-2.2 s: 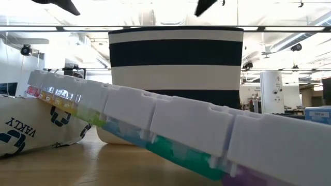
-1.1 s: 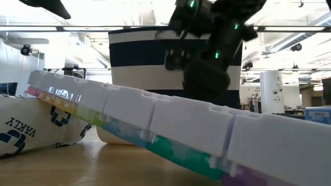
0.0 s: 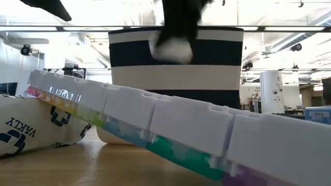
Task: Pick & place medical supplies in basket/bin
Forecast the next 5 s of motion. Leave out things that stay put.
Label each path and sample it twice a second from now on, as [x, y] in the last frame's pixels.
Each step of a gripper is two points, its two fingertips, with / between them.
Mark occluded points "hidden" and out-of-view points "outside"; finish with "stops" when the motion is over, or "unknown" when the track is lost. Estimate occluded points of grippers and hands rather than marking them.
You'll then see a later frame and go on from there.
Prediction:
white gauze roll: [171, 49] [180, 3] hidden hidden hidden hidden hidden hidden hidden hidden hidden
robot's left gripper: [70, 18]/outside [76, 17]/outside [78, 15]/outside [82, 15]/outside [85, 14]/outside [78, 16]/outside [69, 19]/outside [62, 10]/outside [65, 0]/outside outside outside
robot's right gripper: [156, 45]/[156, 46] [169, 10]/[170, 11] [173, 49]/[177, 50] outside/[172, 6] outside/[217, 18] [228, 43]/[215, 70] [198, 121]/[200, 122] [210, 144]/[209, 137] [222, 115]/[221, 114] [180, 6]/[182, 8] [170, 31]/[178, 36]

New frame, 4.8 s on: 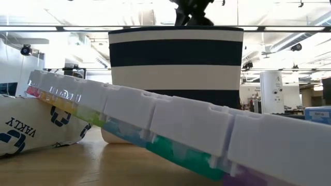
robot's right gripper: [174, 35]/[179, 38] [164, 4]/[171, 11] outside/[166, 0] [185, 13]/[166, 33] [190, 64]/[168, 72] [172, 105]/[161, 102] [154, 116]/[147, 110] [146, 123]/[142, 117] [139, 112]/[143, 111] outside [168, 41]/[178, 44]

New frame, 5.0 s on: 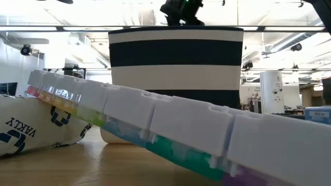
robot's left gripper: [73, 0]/outside [72, 2]/outside [72, 2]/outside [74, 2]/outside [61, 22]/outside [51, 27]/outside [51, 27]/outside [51, 27]/outside [51, 27]/outside [58, 24]/outside [63, 25]/outside
robot's right gripper: [168, 41]/[178, 44] [159, 30]/[169, 33] [167, 12]/[171, 18] [275, 14]/[262, 28] [293, 9]/[247, 54] outside outside outside outside [170, 35]/[177, 41] [213, 8]/[207, 14]

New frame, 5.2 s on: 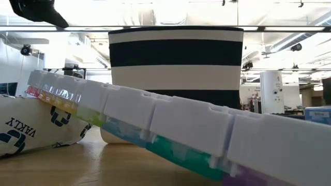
robot's right gripper: outside/[235, 3] outside outside outside outside outside outside outside outside outside outside

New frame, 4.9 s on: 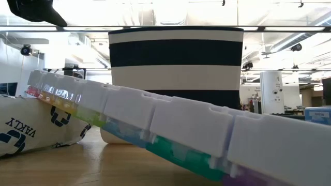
rainbow pill organizer: [173, 129] [173, 129] [173, 129] [173, 129] [173, 129] [173, 129] [179, 124] [186, 123] [182, 133] stops
white Vakly package: [36, 124] [36, 124] [36, 124] [36, 124] [36, 124] [36, 124] [36, 124] [29, 123] [19, 121] stops
white gauze roll: hidden [207, 1] [197, 9] [189, 18] hidden hidden hidden hidden hidden hidden hidden
white gauze roll: [127, 128] [127, 128] [127, 128] [127, 128] [127, 128] [127, 128] [133, 127] [158, 124] [199, 120] [241, 119] [261, 119]
robot's left gripper: [66, 24]/outside [67, 10]/outside [64, 0]/outside outside outside [54, 4]/outside [51, 3]/outside [51, 4]/outside [50, 11]/outside stops
robot's right gripper: outside [223, 9]/[232, 23] [172, 4]/[183, 11] [178, 26]/[186, 26] [169, 4]/[178, 8] [195, 14]/[176, 27] [143, 71]/[146, 82] [141, 117]/[153, 114] [150, 123]/[166, 118] [203, 101]/[225, 97] [250, 130]/[273, 129]

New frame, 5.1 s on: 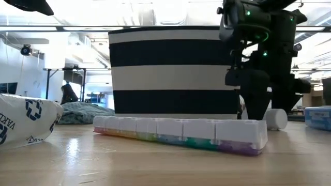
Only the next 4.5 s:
rainbow pill organizer: [182, 134] [182, 134] [182, 134] [182, 134] [182, 134] [182, 134] [182, 134] [182, 134] [182, 134] [172, 132]
white Vakly package: [18, 121] [18, 121] [18, 121] [18, 121] [18, 121] [21, 121] [24, 121] [27, 122] [29, 122] [30, 122]
white gauze roll: [264, 119] [217, 62] [182, 8] hidden hidden hidden hidden hidden hidden hidden
robot's left gripper: [51, 12]/outside [51, 12]/outside [51, 8]/outside [28, 35]/[38, 8] outside outside outside outside outside outside
robot's right gripper: [253, 129]/[273, 128] [225, 88]/[232, 92] [170, 10]/[179, 17] [174, 20]/[186, 27] outside outside outside outside outside/[122, 24] outside/[33, 130]

